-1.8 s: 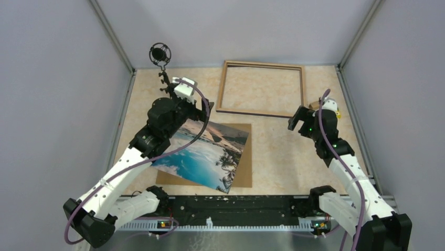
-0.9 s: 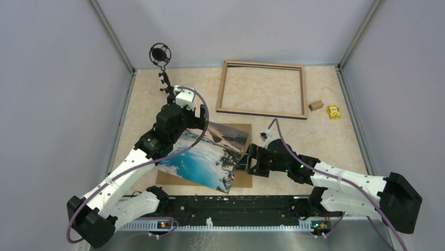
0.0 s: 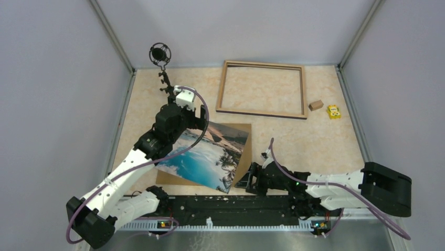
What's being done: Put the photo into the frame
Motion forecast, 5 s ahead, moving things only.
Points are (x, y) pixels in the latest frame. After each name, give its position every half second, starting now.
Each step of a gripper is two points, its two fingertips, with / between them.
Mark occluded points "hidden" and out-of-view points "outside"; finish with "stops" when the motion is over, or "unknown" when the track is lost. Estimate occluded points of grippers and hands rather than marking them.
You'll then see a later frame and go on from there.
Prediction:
robot's left gripper: (187, 107)/(207, 113) (187, 107)/(208, 114) (188, 107)/(208, 114) (189, 108)/(209, 114) (193, 110)/(212, 116) (202, 151)/(218, 151) (199, 161)/(215, 159) (199, 160)/(215, 158) (200, 159)/(215, 157) (202, 158)/(217, 157) (203, 158)/(218, 156)
robot's right gripper: (235, 184)/(245, 189) (231, 183)/(239, 188) (231, 172)/(237, 176) (230, 160)/(235, 164) (231, 156)/(231, 156) (257, 166)/(258, 166) (257, 172)/(262, 173) (251, 161)/(262, 165) (249, 156)/(257, 160) (248, 159)/(253, 162) (245, 158)/(248, 160)

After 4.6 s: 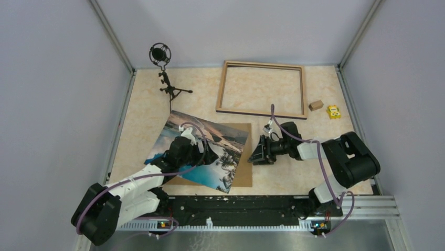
robot's left gripper: (202, 158)/(217, 157) (203, 158)/(218, 156) (204, 160)/(219, 159) (208, 144)/(222, 145) (207, 137)/(220, 139) (211, 126)/(227, 126) (214, 100)/(231, 98) (220, 75)/(238, 73) (209, 86)/(221, 82) (208, 96)/(220, 92) (211, 97)/(220, 93)
robot's right gripper: (248, 160)/(253, 162) (244, 158)/(248, 160) (243, 157)/(244, 157) (248, 153)/(248, 153) (252, 127)/(252, 127) (265, 111)/(265, 111) (272, 97)/(272, 97) (281, 90)/(281, 90) (284, 91)/(284, 91) (291, 93)/(291, 93) (291, 95)/(291, 95)

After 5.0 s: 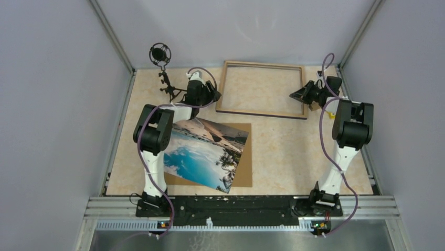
robot's right gripper: (290, 95)/(290, 95) (290, 97)/(290, 97) (290, 97)/(290, 97) (291, 97)/(291, 97) (289, 97)/(289, 97) (287, 98)/(287, 98) (287, 100)/(287, 100) (286, 97)/(286, 97) (286, 97)/(287, 99) (283, 99)/(284, 102) (285, 92)/(285, 92)

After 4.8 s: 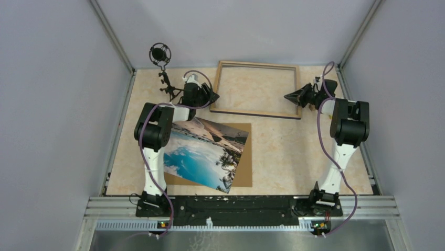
robot's left gripper: (212, 100)/(219, 96) (213, 100)/(221, 95) (212, 100)/(221, 94) (212, 100)/(220, 94) (211, 99)/(218, 94) (211, 100)/(215, 98) (213, 102)/(214, 102) (214, 103)/(214, 103) stops
robot's right gripper: (284, 97)/(284, 97) (285, 87)/(285, 87) (285, 95)/(285, 95) (283, 97)/(283, 97) (281, 93)/(281, 96) (281, 94)/(282, 95) (282, 93)/(283, 96) (284, 95)/(285, 97) (285, 92)/(285, 92) (285, 95)/(287, 99) (289, 95)/(300, 104)

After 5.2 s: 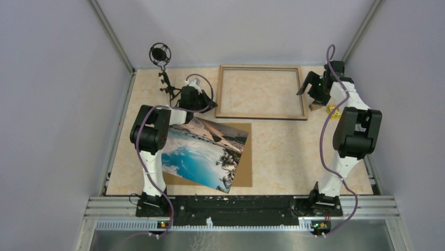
robot's right gripper: (297, 94)/(312, 102) (267, 70)/(281, 76) (250, 60)/(260, 66) (248, 62)/(259, 68) (248, 65)/(259, 70) (249, 69)/(260, 73) (275, 71)/(290, 76) (290, 100)/(305, 108) (287, 115)/(294, 128) (286, 114)/(287, 122) (285, 116)/(286, 118)

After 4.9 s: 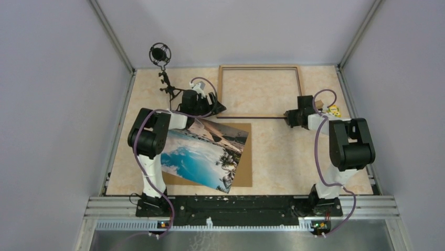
robot's left gripper: (215, 111)/(225, 108) (213, 112)/(223, 107) (218, 113)/(226, 105) (223, 114)/(227, 104) (226, 112)/(228, 104) (227, 112)/(228, 105) (227, 111)/(227, 105) (227, 112)/(227, 105) (227, 114)/(228, 107) (227, 111)/(227, 108) (231, 110)/(231, 107)
robot's right gripper: (285, 116)/(286, 119) (285, 118)/(285, 121) (286, 119)/(286, 121) (284, 115)/(284, 115) (282, 110)/(284, 120) (271, 114)/(273, 126) (270, 115)/(270, 122) (269, 116)/(269, 116) (268, 113)/(268, 113) (272, 111)/(275, 126) (271, 110)/(272, 124)

